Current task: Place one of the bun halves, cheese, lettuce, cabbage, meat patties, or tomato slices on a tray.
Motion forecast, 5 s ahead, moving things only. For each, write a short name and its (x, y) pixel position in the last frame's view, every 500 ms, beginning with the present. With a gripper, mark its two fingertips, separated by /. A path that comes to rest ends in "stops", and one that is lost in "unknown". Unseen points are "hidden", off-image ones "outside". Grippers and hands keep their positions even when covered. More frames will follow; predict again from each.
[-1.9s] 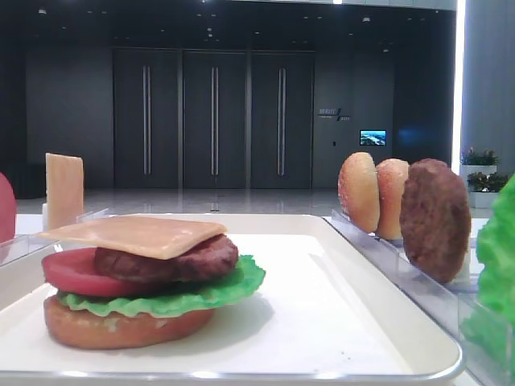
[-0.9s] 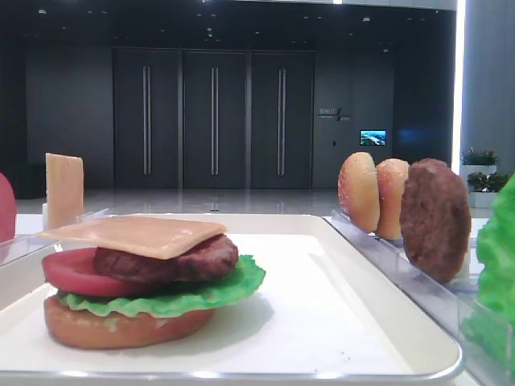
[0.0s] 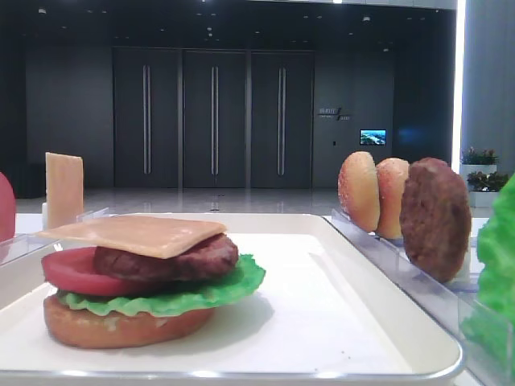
sesame top bun half: (359, 192) (359, 192) (359, 192) (359, 192) (359, 192) (359, 192) (359, 192) (359, 192) (359, 192) (359, 192) (359, 166)
black robot gripper: outside (486, 55)/(513, 66) (373, 52)/(421, 66) (332, 90)/(390, 108) (325, 120)/(383, 137) (320, 140)/(377, 156) (321, 151)/(377, 166) (322, 156)/(377, 170) (322, 165)/(376, 178) (332, 173)/(374, 181) (341, 149)/(372, 152)

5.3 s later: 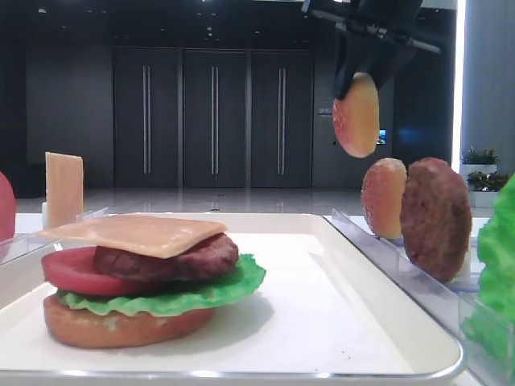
sesame top bun half: (356, 115) (387, 64) hidden hidden hidden hidden (133, 89) (124, 102) (112, 119) (100, 135) (105, 142)
black robot gripper: (339, 97)/(369, 98) (364, 38)/(399, 40) outside outside outside outside (137, 25)/(163, 85) (128, 39)/(156, 97) (117, 58)/(147, 113) (105, 76)/(137, 129) (109, 84)/(142, 135)

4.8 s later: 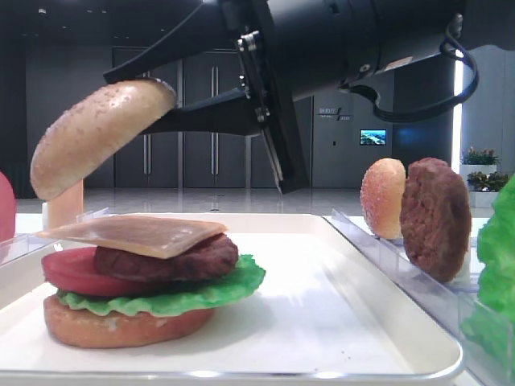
sesame top bun half: (101, 136) (111, 151) (113, 153) (120, 167) (128, 182) (139, 192) (154, 198) (152, 211) stops
black robot gripper: (105, 77)/(138, 129) (113, 94)/(148, 143) (113, 96)/(149, 144) (115, 100)/(162, 159) (117, 105)/(176, 174) (125, 122)/(191, 195) (143, 155)/(207, 223) (148, 139)/(216, 212) (160, 110)/(234, 178) (300, 85)/(368, 127) outside

